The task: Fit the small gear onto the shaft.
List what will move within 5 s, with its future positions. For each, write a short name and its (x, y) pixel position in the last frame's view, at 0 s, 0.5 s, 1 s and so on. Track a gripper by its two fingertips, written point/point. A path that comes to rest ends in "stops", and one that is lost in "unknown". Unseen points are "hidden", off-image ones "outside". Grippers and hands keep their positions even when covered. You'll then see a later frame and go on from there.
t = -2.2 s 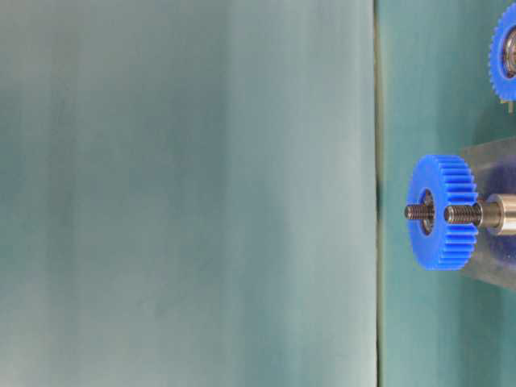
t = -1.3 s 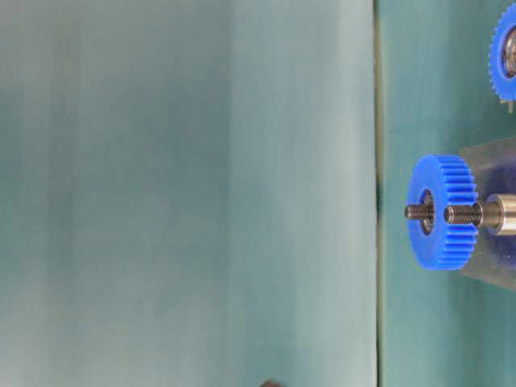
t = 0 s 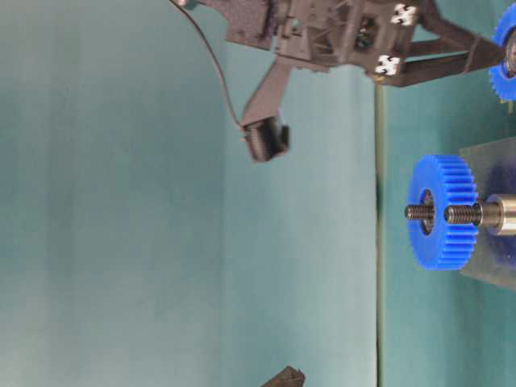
small blue gear: (508, 52) (508, 52) (508, 49) (465, 76) (417, 157) (441, 209) (451, 211) (462, 213) (468, 214) stops
right gripper: (505, 56)/(502, 50) (514, 53)/(514, 42) (514, 50)/(512, 33) (463, 74)/(460, 60) (403, 155)/(401, 141) (427, 205)/(421, 185) (437, 209)/(424, 186) (446, 212)/(427, 187) (432, 196)/(420, 169) (400, 165)/(405, 138) (406, 182)/(411, 161)
left gripper: (289, 367)/(303, 374) (290, 367)/(305, 374) (290, 367)/(306, 374) (290, 367)/(305, 374) (288, 366)/(303, 374) (287, 368)/(302, 375) (287, 371)/(301, 378) (286, 375)/(300, 381) (286, 377)/(299, 384) stops

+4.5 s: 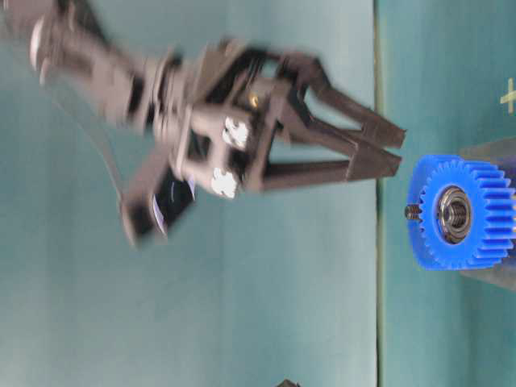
right gripper: (400, 164)/(405, 138) (406, 182)/(411, 161) (413, 200)/(416, 184) (419, 217)/(422, 208) (456, 172)/(458, 161) (493, 125)/(493, 114) (490, 128)/(492, 116) (428, 206)/(434, 192) (496, 111)/(500, 101) (427, 172)/(435, 162) (465, 179)/(471, 169)
left gripper: (286, 380)/(298, 385) (286, 380)/(298, 385) (286, 380)/(298, 385) (286, 380)/(298, 385) (279, 381)/(291, 385) (271, 382)/(283, 385) (266, 382)/(277, 385) (264, 382)/(276, 385) outside outside outside

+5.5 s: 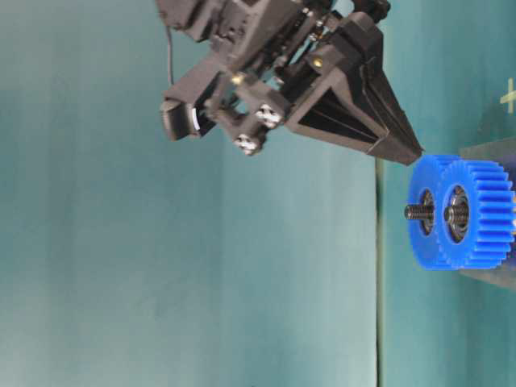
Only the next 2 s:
right gripper: (414, 162)/(422, 152) (455, 114)/(463, 102) (417, 80)/(426, 67) (370, 58)/(381, 46) (368, 52)/(383, 37)

